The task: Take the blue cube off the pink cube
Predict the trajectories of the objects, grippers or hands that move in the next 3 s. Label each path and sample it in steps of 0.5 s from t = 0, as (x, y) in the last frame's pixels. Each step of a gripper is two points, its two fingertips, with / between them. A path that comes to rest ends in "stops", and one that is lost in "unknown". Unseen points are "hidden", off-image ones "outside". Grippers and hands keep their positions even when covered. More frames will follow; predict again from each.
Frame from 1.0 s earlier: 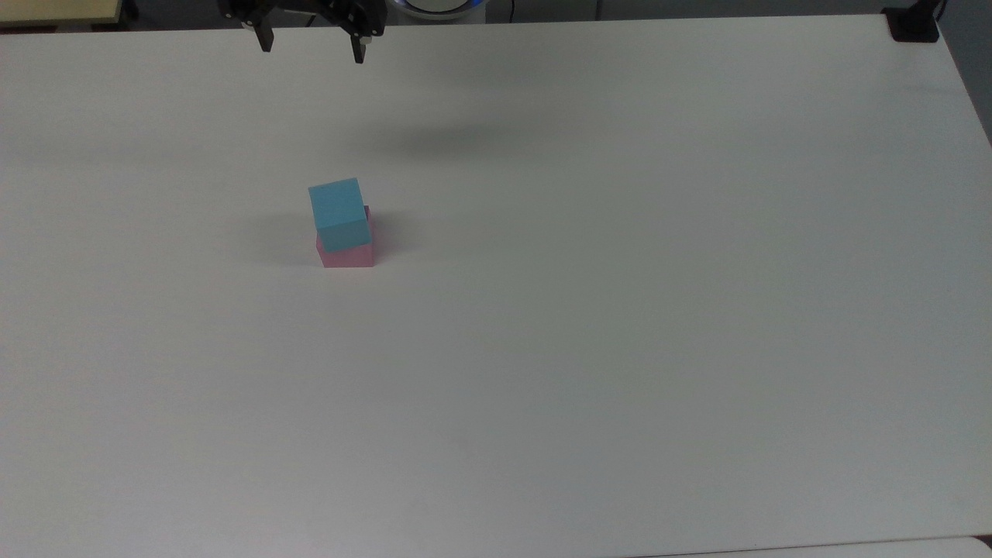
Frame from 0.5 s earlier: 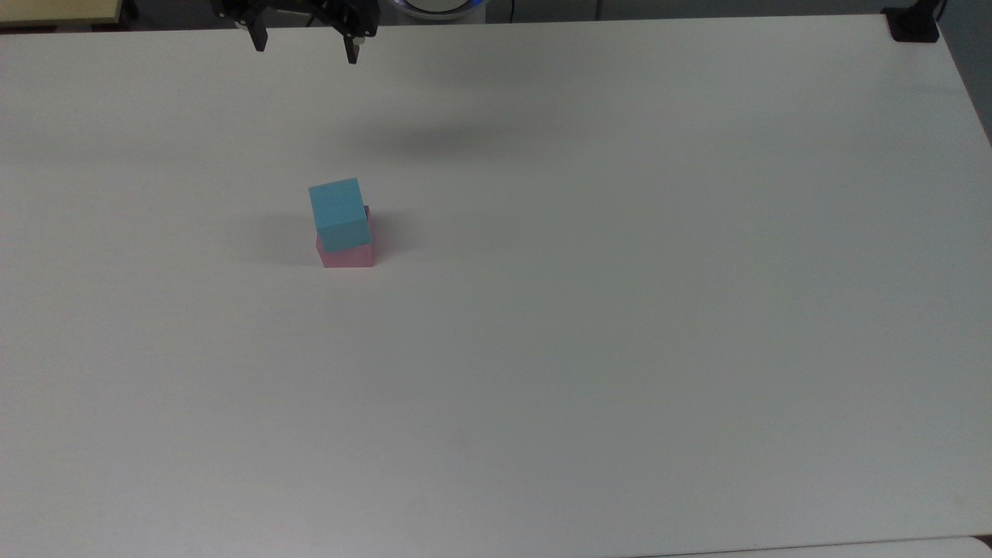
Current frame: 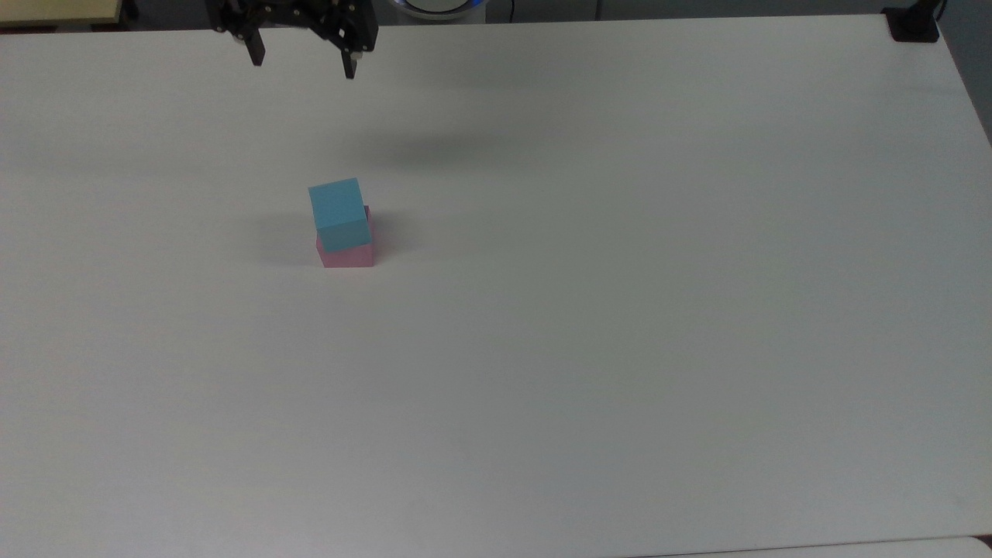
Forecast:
blue cube: (339, 215) (339, 215) (339, 216) (339, 182) (337, 89) (345, 104) (350, 120)
robot gripper: (257, 65)/(350, 79) (275, 193)/(360, 196) (303, 236)/(381, 234) (311, 202)/(370, 199) (313, 109)/(363, 105) (325, 121)/(368, 116) (321, 131)/(378, 124)

